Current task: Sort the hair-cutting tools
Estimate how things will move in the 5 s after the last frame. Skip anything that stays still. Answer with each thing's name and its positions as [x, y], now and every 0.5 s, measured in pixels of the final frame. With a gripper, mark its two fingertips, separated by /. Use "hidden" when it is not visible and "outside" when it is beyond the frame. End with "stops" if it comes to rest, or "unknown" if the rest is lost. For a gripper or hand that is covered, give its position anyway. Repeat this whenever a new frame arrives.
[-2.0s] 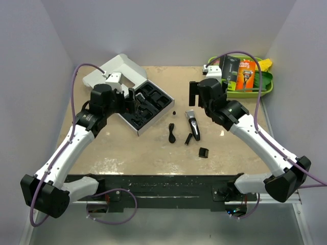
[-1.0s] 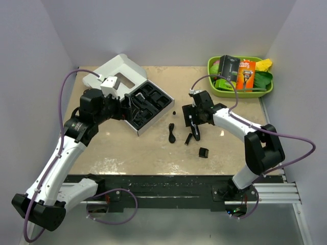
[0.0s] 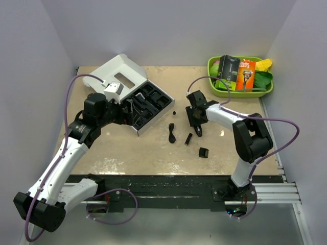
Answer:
black and silver hair clipper: [196, 121] [175, 87] [158, 96] [147, 95] [146, 99] [147, 101] stops
robot's right gripper: [193, 124]/[198, 123] [174, 90]/[179, 87] [154, 105]/[158, 101] [144, 97]/[147, 93] [144, 102]/[148, 98] [146, 103]/[150, 99] [143, 105]/[153, 96] [147, 84]/[160, 73] [171, 110]/[186, 105] [170, 125]/[180, 122] [168, 130]/[176, 129]

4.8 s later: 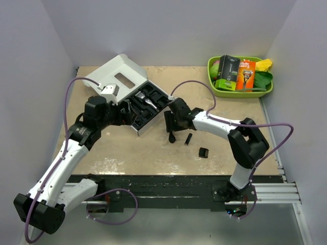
coiled black cable: [172, 133] [172, 133] [164, 128] [141, 114] [128, 104] [125, 104] [125, 107] stops
robot's left gripper: [120, 113]/[136, 114] [119, 115]/[135, 115] [114, 116]/[131, 115] [111, 117]/[128, 115] [111, 118]/[127, 116] [110, 119]/[127, 117] [110, 119]/[127, 117] [111, 119]/[127, 117] [122, 124]/[136, 123] [152, 125]/[164, 128] [159, 123]/[171, 125]
robot's right gripper: [167, 130]/[176, 128] [169, 132]/[172, 132] [162, 124]/[162, 124] [136, 108]/[136, 108] [123, 105]/[123, 105] [124, 103]/[124, 103] [125, 104]/[129, 106] [125, 102]/[130, 104] [157, 82]/[168, 84] [180, 102]/[193, 103] [188, 104]/[201, 106]

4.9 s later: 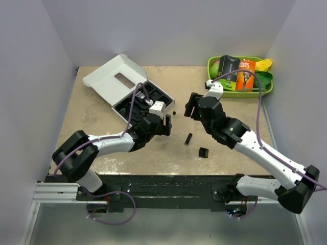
small clear oil bottle with black cap: [174, 114] hidden hidden hidden hidden hidden hidden hidden hidden hidden [144, 110]
robot's left gripper: [159, 122]/[171, 125] [161, 124]/[173, 126] [167, 121]/[179, 124] [167, 118]/[180, 122] [171, 114]/[184, 118] [169, 114]/[182, 116] [172, 112]/[179, 114] [174, 113]/[177, 113] [173, 117]/[177, 118] [167, 116]/[170, 115] [148, 112]/[151, 111]
robot's right gripper: [187, 105]/[199, 106] [188, 107]/[201, 108] [188, 109]/[200, 110] [185, 110]/[197, 111] [184, 110]/[196, 110] [184, 111]/[195, 111] [184, 111]/[193, 112] [185, 113]/[194, 113] [186, 115]/[195, 115] [187, 116]/[196, 116] [183, 119]/[192, 119]

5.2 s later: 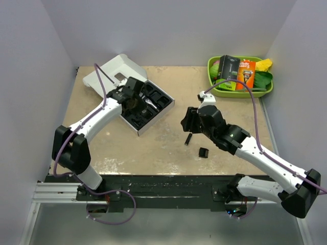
small clear oil bottle with black cap: [144, 110] [145, 118] [142, 122] [140, 124] stops
robot's left gripper: [142, 111]/[145, 109] [143, 121]/[146, 118] [141, 125]/[143, 123] [139, 126]/[141, 124] [138, 127]/[141, 124] [138, 127]/[141, 124] [137, 126]/[141, 123] [137, 123]/[141, 119] [134, 115]/[137, 112] [122, 107]/[128, 105] [120, 115]/[126, 114]
robot's right gripper: [182, 122]/[191, 121] [180, 124]/[189, 124] [179, 125]/[188, 124] [179, 127]/[188, 126] [179, 128]/[188, 127] [178, 128]/[188, 128] [177, 128]/[187, 128] [177, 129]/[187, 128] [169, 131]/[174, 130] [144, 127]/[148, 126] [137, 127]/[140, 126]

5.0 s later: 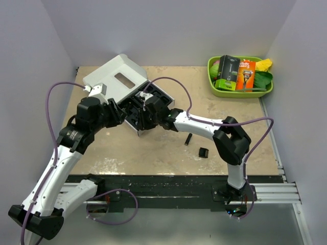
robot's right gripper: [137, 127]/[141, 126] [136, 126]/[139, 125] [135, 127]/[138, 126] [135, 126]/[138, 125] [133, 117]/[137, 116] [138, 119]/[140, 118] [139, 121]/[142, 120] [138, 122]/[141, 121] [138, 123]/[140, 122] [136, 123]/[139, 122] [135, 122]/[137, 122]

